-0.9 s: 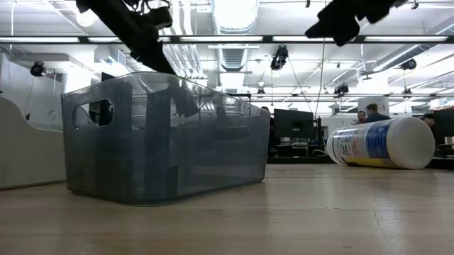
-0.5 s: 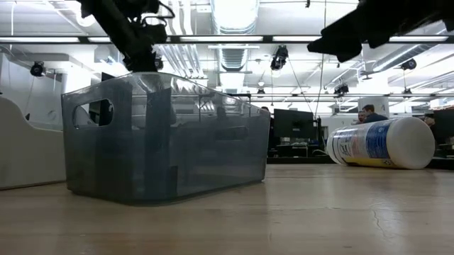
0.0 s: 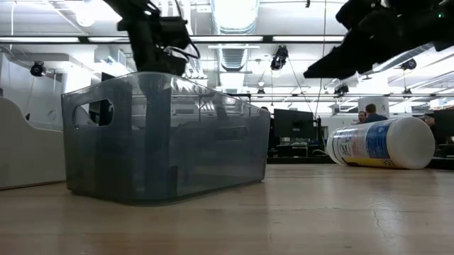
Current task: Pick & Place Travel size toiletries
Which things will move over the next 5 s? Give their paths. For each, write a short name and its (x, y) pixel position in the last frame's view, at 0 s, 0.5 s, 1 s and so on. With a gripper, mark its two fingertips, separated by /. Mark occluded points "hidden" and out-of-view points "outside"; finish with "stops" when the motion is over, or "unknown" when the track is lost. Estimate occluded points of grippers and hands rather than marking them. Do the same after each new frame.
robot's left gripper: (159, 114)/(160, 113) (165, 119)/(166, 119) (162, 124)/(163, 124) (173, 88)/(175, 86) (156, 65)/(153, 60) (130, 65)/(123, 59) (123, 72)/(116, 67) (105, 45)/(94, 40) (98, 57)/(86, 54) (99, 64)/(87, 60) (99, 65)/(87, 61)
robot's right gripper: (308, 70)/(304, 75) (313, 86)/(309, 89) (309, 78)/(306, 81) (313, 80)/(310, 83) (318, 87)/(316, 89) (341, 58)/(339, 60) (355, 50)/(348, 54) (355, 54)/(345, 60) (365, 60)/(350, 66) (357, 71)/(343, 80) (358, 83)/(346, 91)

